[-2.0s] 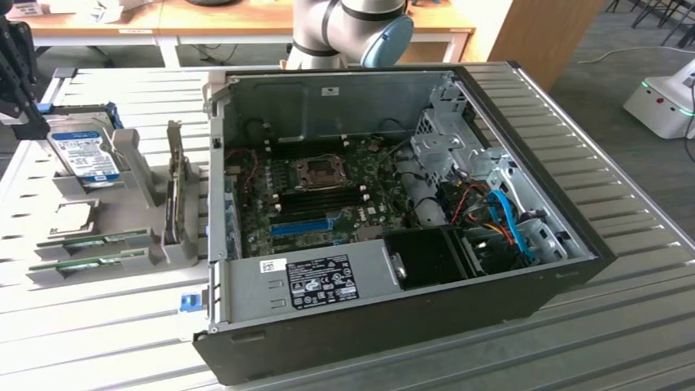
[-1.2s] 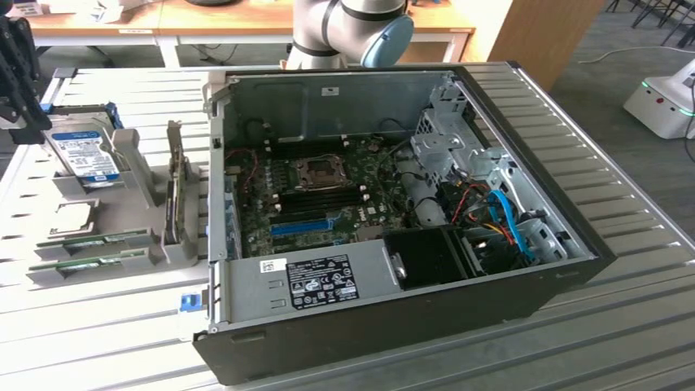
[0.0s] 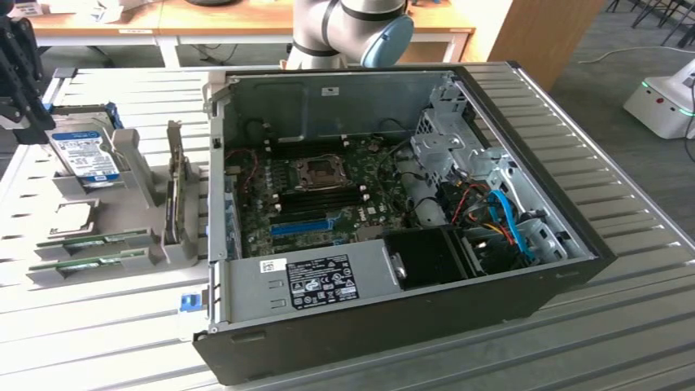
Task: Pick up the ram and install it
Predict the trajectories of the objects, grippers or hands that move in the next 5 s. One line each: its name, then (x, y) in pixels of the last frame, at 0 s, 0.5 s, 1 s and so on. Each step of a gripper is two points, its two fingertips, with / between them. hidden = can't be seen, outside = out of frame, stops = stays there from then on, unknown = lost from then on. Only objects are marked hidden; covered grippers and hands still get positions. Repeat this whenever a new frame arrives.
black robot gripper: (34, 143)/(45, 134) (35, 145)/(46, 135) (37, 147)/(47, 137) (38, 149)/(49, 139) (40, 152)/(51, 141) (43, 157)/(54, 146) (47, 161)/(57, 150) (50, 166)/(60, 155) (53, 171)/(63, 160) (57, 176)/(66, 165) (61, 181)/(69, 169)

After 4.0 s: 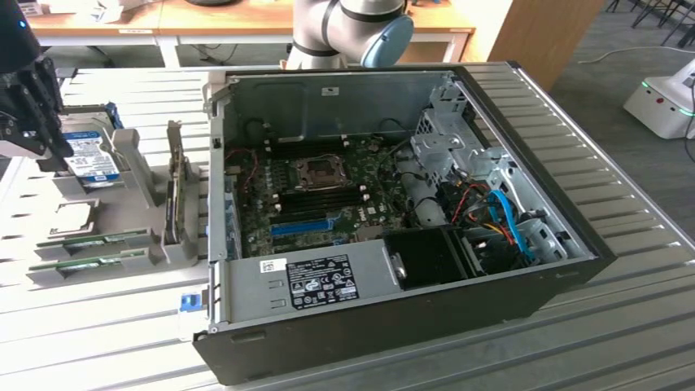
black robot gripper: (53, 171)/(63, 160) (57, 176)/(66, 165) (61, 181)/(69, 169) (65, 186)/(73, 174) (68, 191)/(76, 179) (71, 196)/(78, 184) (73, 199)/(81, 188) (76, 203)/(84, 191) (78, 206)/(86, 194) (80, 208)/(87, 196) (82, 211)/(89, 199)

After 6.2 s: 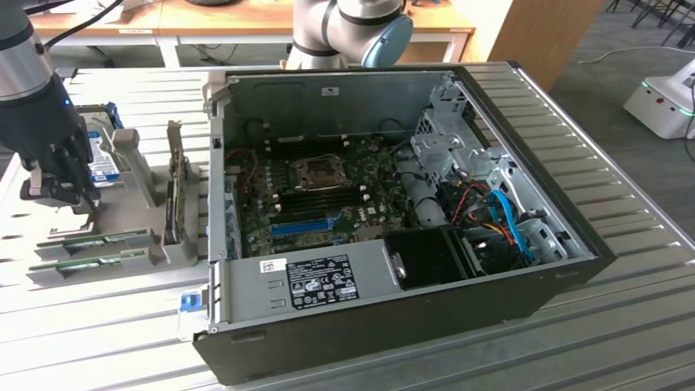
black robot gripper: (84, 213)/(90, 201) (83, 217)/(90, 205) (82, 222)/(89, 210) (80, 228)/(88, 216) (78, 233)/(86, 221) (78, 235)/(85, 223) (77, 237)/(85, 225) (77, 237)/(85, 225) (78, 238)/(86, 226) stops

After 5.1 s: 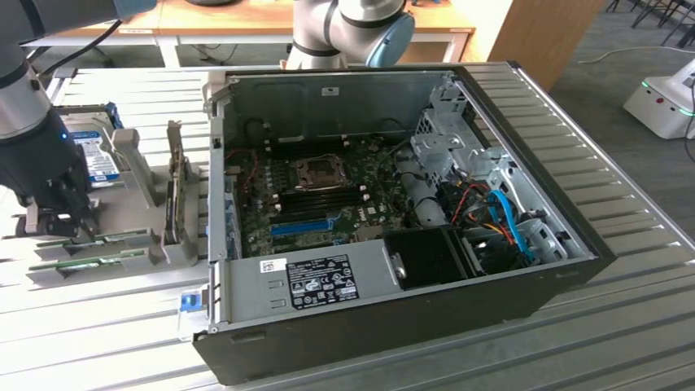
black robot gripper: (82, 242)/(89, 230) (85, 244)/(92, 232) (87, 246)/(94, 234) (88, 248)/(94, 236) (88, 250)/(95, 238) (89, 252)/(95, 240) (89, 253)/(96, 241) (90, 255)/(96, 242) (91, 256)/(97, 243) (93, 258)/(99, 245) (95, 261)/(101, 248)

